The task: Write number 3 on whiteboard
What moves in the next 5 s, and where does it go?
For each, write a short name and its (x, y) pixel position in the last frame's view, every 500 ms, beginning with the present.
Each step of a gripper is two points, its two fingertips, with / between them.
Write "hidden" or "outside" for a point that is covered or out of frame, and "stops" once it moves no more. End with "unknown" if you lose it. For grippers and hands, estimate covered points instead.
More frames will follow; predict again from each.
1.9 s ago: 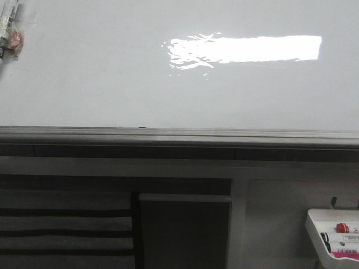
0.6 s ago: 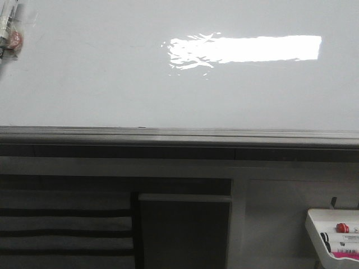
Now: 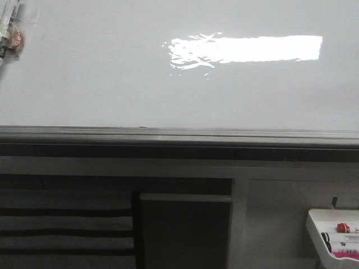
black marker with taped red magnet: (7, 30) (7, 30) (7, 30) (7, 30) (7, 30) (7, 30) (7, 30) (5, 25) (3, 16) (21, 12) (54, 10)

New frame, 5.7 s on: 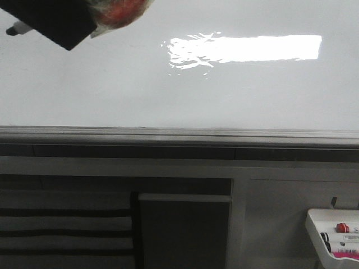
black marker with taped red magnet: (100, 8) (100, 8) (103, 9) (171, 5) (285, 10) hidden hidden hidden (248, 20) (239, 45) (212, 77)
left gripper: (83, 38)/(77, 20) (83, 38)/(77, 20) (84, 38)/(78, 19) (88, 29)/(80, 10) (91, 19)/(81, 3) outside outside outside outside outside outside
right gripper: outside outside outside outside outside outside outside outside (258, 12)/(273, 15) (250, 37)/(265, 39) (223, 73)/(238, 75)

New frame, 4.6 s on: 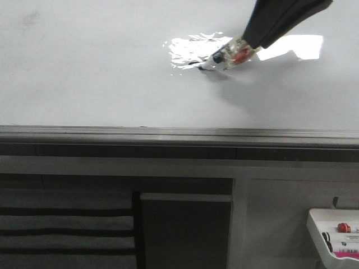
black marker with taped red magnet: (237, 52) (216, 66) (234, 23) (210, 17) (165, 5) (166, 4) (155, 5) (117, 6) (60, 19) (22, 34) (21, 34)
left gripper: outside outside outside outside (86, 24)/(76, 6) (160, 34)/(151, 14) (148, 32)/(140, 14) (111, 31)/(105, 13) (60, 42)/(59, 19) (27, 58)/(30, 27) (25, 29)/(16, 12)
right gripper: (248, 43)/(263, 45) (230, 62)/(243, 61) (262, 16)/(268, 7) (278, 18)/(282, 7) outside outside outside outside outside outside outside

